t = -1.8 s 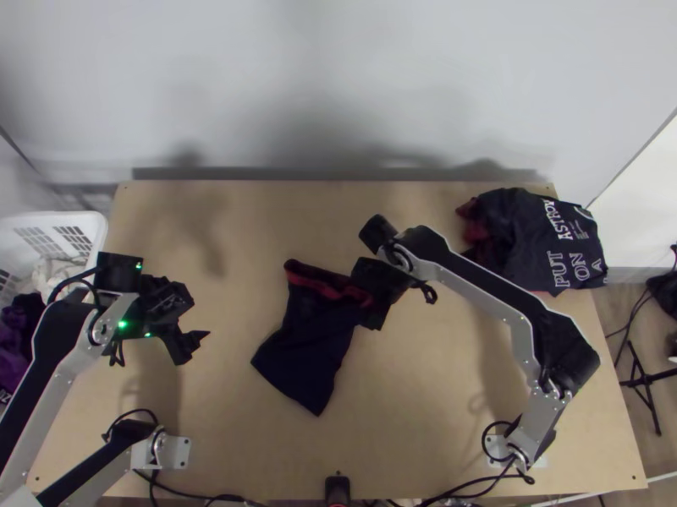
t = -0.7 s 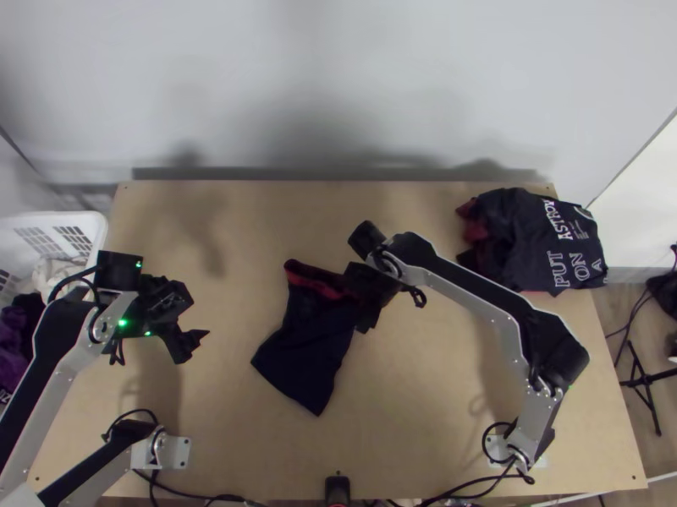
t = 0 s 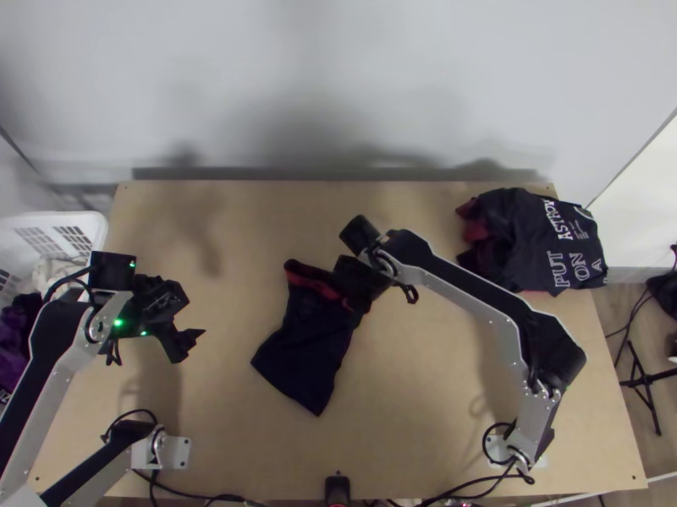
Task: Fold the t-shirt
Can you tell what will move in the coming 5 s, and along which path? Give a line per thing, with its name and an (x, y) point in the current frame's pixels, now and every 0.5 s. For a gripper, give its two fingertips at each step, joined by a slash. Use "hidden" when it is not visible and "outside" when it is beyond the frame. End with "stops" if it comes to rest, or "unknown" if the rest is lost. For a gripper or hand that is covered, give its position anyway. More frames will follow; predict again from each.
robot's left gripper: (186, 301)/(204, 335) (184, 298)/(202, 332) (181, 296)/(201, 331) (185, 298)/(204, 333) (194, 298)/(211, 333) (214, 310)/(224, 350) (243, 336)/(237, 377) (260, 352)/(247, 388) (267, 353)/(255, 384) (270, 348)/(259, 379) (268, 356)/(263, 371)
robot's right gripper: (348, 308)/(348, 308) (321, 280)/(321, 279) (294, 275)/(295, 275) (297, 278)/(299, 271) (300, 281)/(314, 250) (312, 309)/(325, 275) (322, 367)/(334, 328) (326, 404)/(334, 363) (325, 404)/(333, 364) (324, 402)/(333, 361) (325, 398)/(335, 358)

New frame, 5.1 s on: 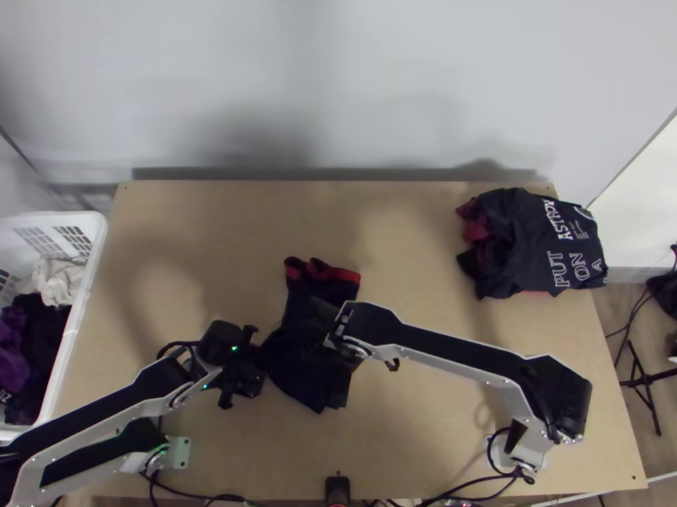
robot's left gripper: (269, 359)/(265, 370) (272, 366)/(270, 372) (263, 372)/(261, 381) (270, 354)/(265, 391) (272, 360)/(266, 395) (276, 353)/(271, 385) (280, 359)/(278, 369) (280, 367)/(280, 367) (271, 379)/(271, 379) (260, 396)/(260, 396) (277, 335)/(277, 335)
robot's right gripper: (326, 397)/(335, 357) (328, 370)/(342, 333) (328, 350)/(344, 315) (327, 349)/(343, 314) (326, 348)/(342, 313) (326, 348)/(343, 314) (326, 348)/(342, 313) (327, 347)/(344, 312) (329, 343)/(346, 309) (329, 342)/(346, 307) (336, 339)/(354, 304)

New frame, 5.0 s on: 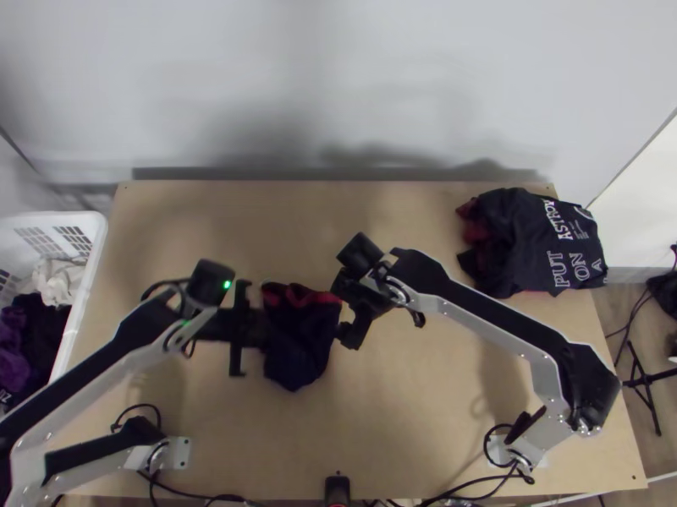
navy garment with red trim: (298, 333) (298, 323) (299, 315) stops
robot's left gripper: (277, 335)/(277, 335) (293, 305)/(293, 305) (299, 290)/(299, 296) (290, 264)/(293, 295) (274, 247)/(279, 281) (261, 305)/(262, 310) (255, 325)/(255, 325) (241, 323)/(241, 323) (234, 326)/(234, 326) stops
robot's right gripper: (336, 339)/(354, 304) (342, 338)/(361, 303) (343, 340)/(361, 304) (344, 343)/(362, 308) (345, 343)/(362, 308) (332, 333)/(338, 320) (301, 343)/(301, 343) (281, 357)/(281, 357) (287, 327)/(287, 327) (321, 300)/(321, 300) (313, 318)/(313, 318)

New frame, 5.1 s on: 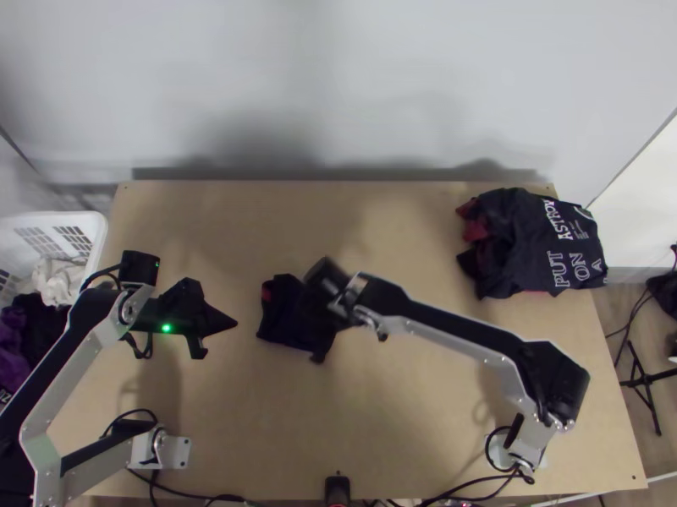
robot's left gripper: (236, 327)/(236, 327) (234, 325)/(234, 325) (234, 324)/(234, 324) (235, 326)/(235, 326) (236, 327)/(236, 327) (232, 323)/(232, 323) (227, 320)/(227, 320) (227, 320)/(227, 320) (229, 317)/(229, 317) stops
robot's right gripper: (307, 329)/(307, 329) (295, 344)/(295, 344) (295, 354)/(303, 327) (302, 360)/(310, 332) (297, 374)/(297, 374) (294, 367)/(294, 367) (303, 332)/(303, 332) (311, 302)/(311, 302) (330, 291)/(330, 291) (334, 288)/(334, 288) (317, 297)/(317, 297)

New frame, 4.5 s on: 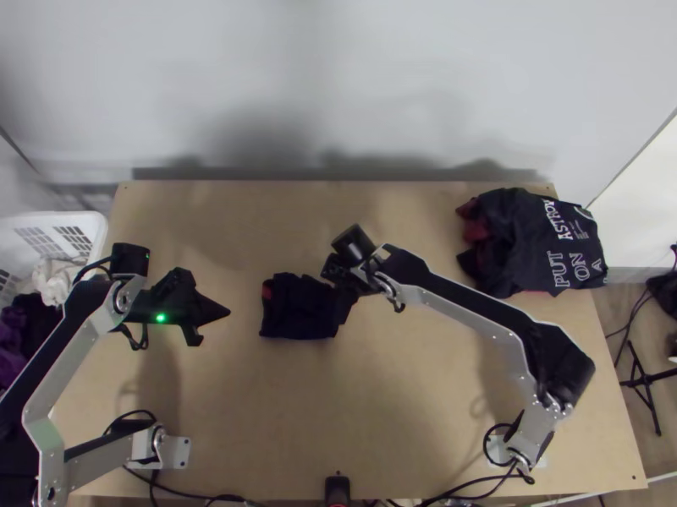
robot's left gripper: (229, 315)/(229, 315) (230, 314)/(230, 314) (231, 314)/(231, 314) (233, 311)/(233, 311) (245, 315)/(245, 315) (282, 332)/(282, 332) (283, 337)/(283, 337) (282, 336)/(282, 336) (281, 336)/(281, 336) (280, 333)/(280, 333) (272, 317)/(288, 343)
robot's right gripper: (334, 288)/(334, 288) (317, 297)/(317, 297) (342, 285)/(342, 285) (342, 290)/(342, 290) (299, 320)/(299, 320) (294, 321)/(294, 321) (296, 320)/(296, 320) (299, 312)/(299, 312) (329, 290)/(329, 290) (352, 284)/(353, 282) (345, 316)/(360, 289)

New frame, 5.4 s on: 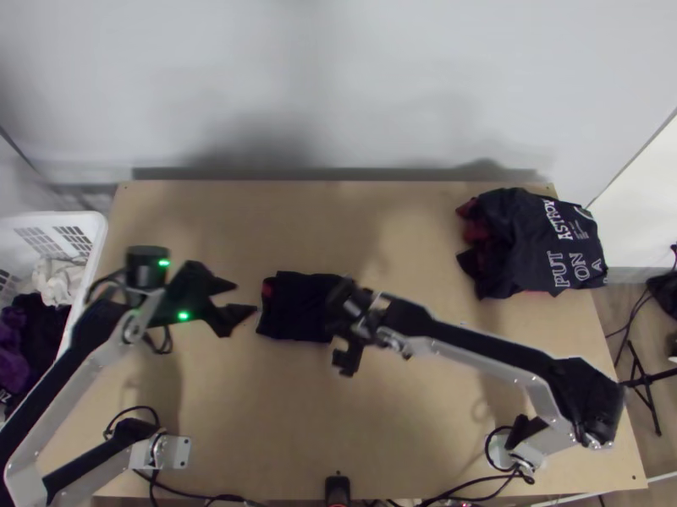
navy garment with red trim: (304, 307) (304, 307) (304, 307) (304, 307) (304, 306) (304, 301) (309, 291) (345, 264) (407, 220) (483, 193) (542, 196)
robot's left gripper: (235, 288)/(257, 312) (196, 283)/(223, 305) (189, 286)/(217, 307) (186, 285)/(213, 306) (182, 285)/(210, 305) (183, 285)/(210, 305) (181, 284)/(209, 305) (180, 283)/(208, 302) (181, 281)/(209, 298) (186, 282)/(213, 299) (192, 284)/(219, 301)
robot's right gripper: (334, 352)/(343, 315) (321, 355)/(325, 318) (312, 358)/(314, 320) (311, 351)/(311, 315) (311, 340)/(310, 306) (318, 319)/(317, 297) (316, 297)/(316, 295) (351, 247)/(352, 245) (413, 199)/(415, 197) (495, 166)/(496, 164) (563, 167)/(565, 165)

